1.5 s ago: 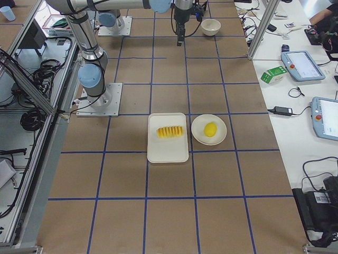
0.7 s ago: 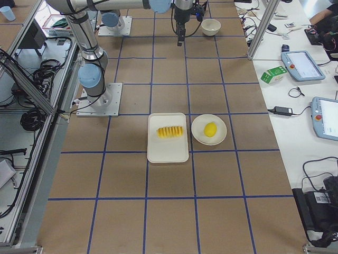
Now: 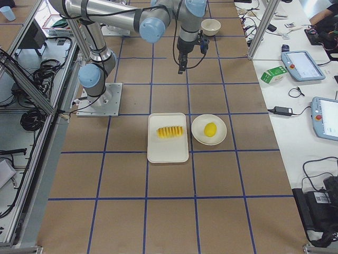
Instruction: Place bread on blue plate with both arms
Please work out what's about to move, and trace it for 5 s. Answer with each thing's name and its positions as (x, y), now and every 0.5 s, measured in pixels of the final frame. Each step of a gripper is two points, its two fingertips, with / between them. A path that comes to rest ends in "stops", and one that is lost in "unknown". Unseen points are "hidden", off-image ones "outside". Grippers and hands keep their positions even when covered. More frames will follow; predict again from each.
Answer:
yellow ridged bread: (170, 132) (170, 132) (170, 132) (170, 132) (170, 132) (170, 132) (170, 132) (173, 121) (178, 103) (182, 86) (185, 77)
robot gripper: (180, 74)/(181, 69) (176, 95)/(177, 90) (173, 116)/(174, 111) (173, 133)/(174, 128) (171, 136)/(172, 130) (170, 139)/(171, 131) (170, 137)/(170, 131) (173, 124)/(173, 120) (177, 106)/(177, 102) (181, 88)/(181, 84) (183, 78)/(184, 74)

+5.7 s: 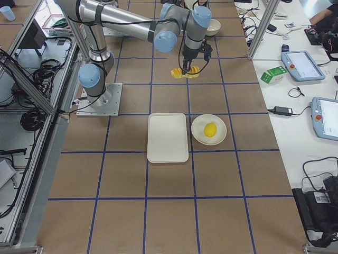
yellow ridged bread: (185, 72) (186, 65) (187, 58) (187, 53) (187, 50) (187, 47) (186, 48) (184, 50) (184, 52) stops
robot gripper: (184, 74)/(184, 70) (184, 67)/(185, 63) (185, 60)/(185, 56) (185, 54)/(185, 51) (185, 51)/(186, 48) (185, 48)/(186, 45) (184, 49)/(184, 46) (183, 51)/(183, 48) (182, 54)/(182, 50) stops

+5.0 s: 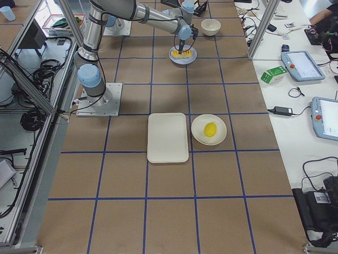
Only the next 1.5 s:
robot gripper: (180, 54)/(181, 50) (185, 55)/(185, 51) (189, 56)/(190, 52) (186, 52)/(186, 47)

